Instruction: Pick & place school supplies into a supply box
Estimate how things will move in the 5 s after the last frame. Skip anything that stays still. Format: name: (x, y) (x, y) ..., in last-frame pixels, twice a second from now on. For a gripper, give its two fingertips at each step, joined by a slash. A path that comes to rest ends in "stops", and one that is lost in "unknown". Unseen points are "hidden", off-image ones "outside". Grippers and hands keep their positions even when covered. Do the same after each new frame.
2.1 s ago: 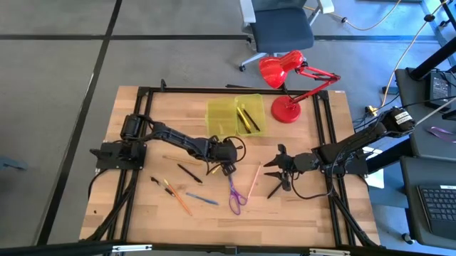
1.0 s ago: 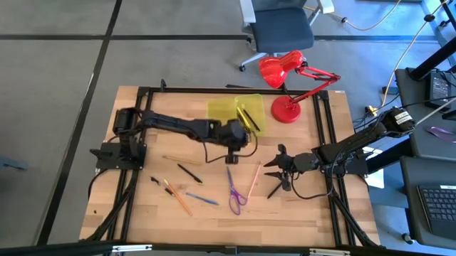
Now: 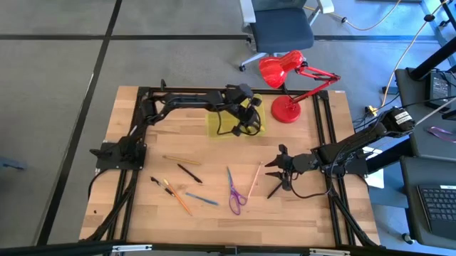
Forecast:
robot's left gripper: (260, 126)/(259, 127) (258, 125)/(257, 126) (258, 124)/(257, 125) (259, 123)/(257, 125) (262, 118)/(259, 122) (265, 126)/(262, 131) (262, 163)/(260, 168) (249, 163)/(249, 169) (233, 161)/(234, 167) (212, 152)/(213, 158) (212, 154)/(213, 159)
robot's right gripper: (265, 174)/(265, 167) (265, 174)/(265, 167) (265, 174)/(265, 167) (265, 174)/(265, 167) (265, 174)/(265, 167) (267, 180)/(266, 173) (276, 191)/(273, 184) (285, 194)/(281, 187) (285, 194)/(281, 187) (279, 182)/(277, 175) (287, 183)/(284, 176)

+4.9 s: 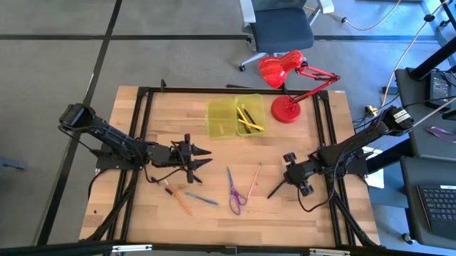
short black pen: (276, 189) (276, 189) (269, 183) (261, 176) (254, 136) (250, 113) stops
robot's left gripper: (212, 154)/(213, 159) (212, 154)/(212, 160) (212, 154)/(212, 160) (211, 150)/(212, 155) (211, 152)/(212, 158) (211, 159)/(211, 165) (211, 161)/(211, 167) (211, 161)/(211, 167) (206, 160)/(206, 166) (174, 157)/(176, 161) (169, 159)/(171, 163)
robot's right gripper: (287, 183)/(284, 176) (287, 185)/(284, 179) (285, 183)/(285, 182) (272, 174)/(272, 173) (259, 128)/(260, 127) (256, 119)/(257, 118) (256, 121)/(257, 120) (251, 116)/(254, 113) (251, 147)/(253, 142) (252, 152)/(253, 146) (252, 152)/(253, 146)

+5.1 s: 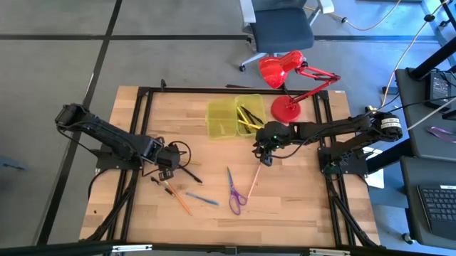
tan wooden pencil: (182, 160) (182, 160) (182, 160) (183, 158) (184, 155) (193, 155) (199, 156) (203, 157) (206, 157) (208, 158) (210, 158)
robot's left gripper: (169, 159)/(170, 163) (171, 160)/(172, 165) (171, 154)/(173, 161) (171, 154)/(173, 160) (174, 158)/(175, 161) (190, 159)/(190, 159) (199, 160)/(199, 160) (202, 161)/(202, 162) stops
robot's right gripper: (252, 152)/(253, 146) (252, 151)/(253, 146) (252, 152)/(253, 146) (253, 152)/(253, 146) (254, 152)/(255, 147) (253, 152)/(254, 147) (247, 162)/(247, 156) (245, 165)/(244, 159) (228, 164)/(228, 158) (219, 164)/(219, 158) (221, 162)/(221, 157)

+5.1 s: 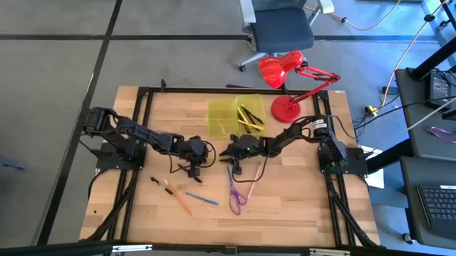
tan wooden pencil: (211, 159) (212, 159) (213, 159) (215, 160) (216, 160) (223, 153) (240, 138) (249, 121) stops
robot's left gripper: (206, 162)/(206, 162) (208, 161)/(208, 161) (209, 159)/(209, 162) (201, 153)/(201, 156) (191, 142)/(192, 144) (190, 135)/(192, 138) stops
robot's right gripper: (222, 162)/(222, 157) (222, 161)/(222, 160) (222, 161)/(222, 160) (222, 161)/(222, 160) (223, 161)/(223, 160) (222, 160)/(222, 159) (235, 135)/(235, 134) (254, 120)/(255, 119) (253, 121)/(254, 120) (251, 123)/(253, 121) (248, 138)/(249, 132)

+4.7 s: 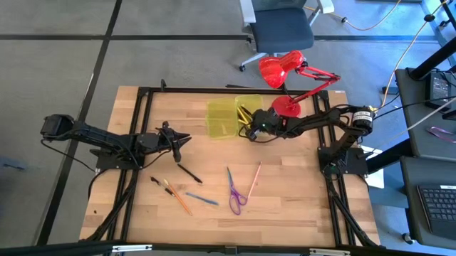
pale pink pencil: (254, 181) (254, 181) (254, 181) (254, 181) (254, 181) (254, 181) (254, 181) (253, 179) (247, 179) (240, 180) (234, 182)
robot's right gripper: (249, 123)/(253, 119) (257, 154)/(254, 147) (263, 163)/(259, 157) (262, 169)/(257, 164) (261, 173)/(256, 168) (262, 174)/(256, 169) (261, 173)/(255, 168) (261, 172)/(260, 171) (260, 172)/(260, 171) (263, 170)/(262, 169) (260, 132)/(260, 131)

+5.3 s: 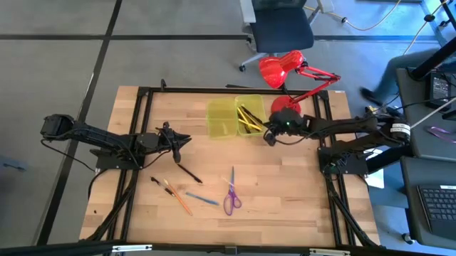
pale pink pencil: (229, 183) (224, 193) (218, 203) stops
robot's left gripper: (191, 137)/(192, 139) (191, 137)/(192, 139) (191, 137)/(192, 139) (190, 135)/(192, 138) (189, 132)/(193, 139) (202, 148)/(202, 158) (201, 170)/(200, 178) (196, 175)/(195, 182) (195, 176)/(194, 181) (197, 179)/(197, 180) (213, 168)/(212, 170)
robot's right gripper: (263, 125)/(263, 125) (258, 141)/(258, 139) (255, 157)/(254, 155) (254, 163)/(251, 153) (256, 164)/(253, 154) (256, 161)/(254, 151) (256, 161)/(254, 151) (257, 161)/(254, 151) (257, 161)/(255, 151) (258, 162)/(255, 152) (262, 164)/(260, 154)

